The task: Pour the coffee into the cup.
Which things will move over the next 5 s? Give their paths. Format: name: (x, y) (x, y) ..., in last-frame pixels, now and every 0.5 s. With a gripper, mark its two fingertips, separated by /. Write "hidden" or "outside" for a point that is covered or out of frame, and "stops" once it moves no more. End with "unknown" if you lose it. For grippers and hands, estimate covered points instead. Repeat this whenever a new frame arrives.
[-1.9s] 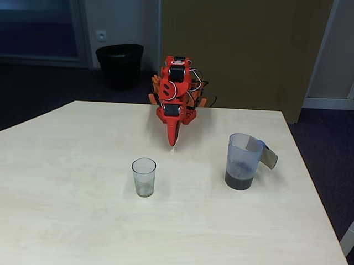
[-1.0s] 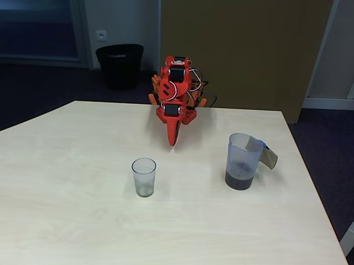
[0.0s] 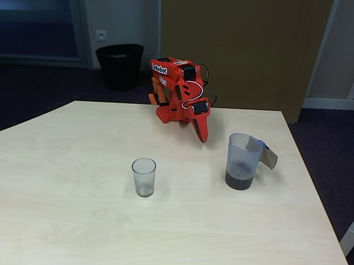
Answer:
translucent blue pitcher: (245, 160) (245, 160) (245, 160) (245, 160) (245, 160) (245, 160) (245, 160) (244, 162) (242, 166) (239, 169) (238, 172)
gripper: (203, 143)/(203, 143) (218, 140)/(218, 140) (223, 137)/(222, 138) (241, 129)/(237, 131) (252, 128)/(244, 134) (256, 135)/(248, 141) (268, 136)/(261, 142) (267, 147)/(259, 153) (270, 155)/(262, 160) (268, 162)/(261, 166) (272, 165)/(264, 170)

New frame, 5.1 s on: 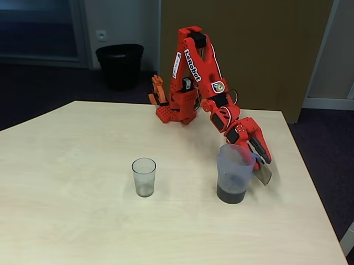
translucent blue pitcher: (237, 172) (240, 174) (238, 175) (234, 174) (220, 171) (207, 165) (200, 158) (194, 151) (191, 151) (193, 152) (192, 154)
gripper: (272, 165)/(265, 169) (270, 165)/(266, 167) (267, 165)/(266, 165) (259, 167)/(259, 167) (244, 164)/(244, 164) (236, 160)/(235, 161) (240, 146)/(239, 146) (227, 139)/(226, 140) (221, 139)/(220, 139) stops

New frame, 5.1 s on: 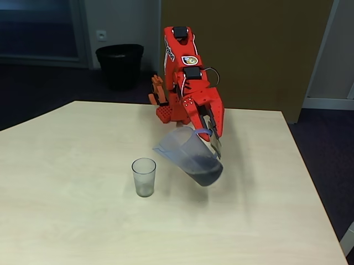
translucent blue pitcher: (191, 155) (187, 155) (185, 156) (186, 158) (185, 153) (181, 153) (183, 155) (186, 157) stops
gripper: (218, 138)/(217, 138) (208, 139)/(207, 139) (207, 137)/(206, 138) (206, 138)/(206, 138) (204, 131)/(203, 131) (200, 130)/(200, 130) (201, 129)/(201, 130) (204, 134)/(204, 134) (206, 137)/(206, 138) (205, 137)/(204, 137) (200, 137)/(199, 138)

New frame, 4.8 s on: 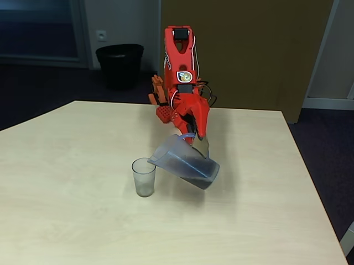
translucent blue pitcher: (187, 160) (186, 157) (187, 153) (187, 151) (186, 151) (186, 150) (186, 149) (187, 149) (188, 148) (185, 150) (184, 155)
gripper: (201, 137)/(201, 138) (198, 133)/(197, 134) (198, 128)/(197, 129) (193, 126)/(192, 127) (189, 124)/(188, 125) (189, 122)/(188, 123) (189, 122)/(189, 123) (188, 122)/(188, 123) (189, 123)/(188, 124) (188, 121)/(188, 122) (198, 138)/(197, 138)

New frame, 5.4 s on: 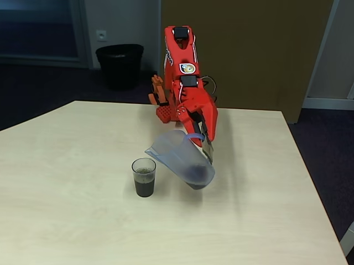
translucent blue pitcher: (184, 158) (217, 161) (242, 175) (251, 178) (250, 179) (249, 181) stops
gripper: (210, 143)/(210, 143) (249, 150)/(249, 151) (268, 166)/(267, 167) (277, 167)/(276, 168) (278, 167)/(274, 169) (270, 169)/(264, 172) (264, 165)/(257, 168) (255, 153)/(249, 156) (236, 142)/(236, 142) (191, 155)/(191, 155) (177, 151)/(177, 151)

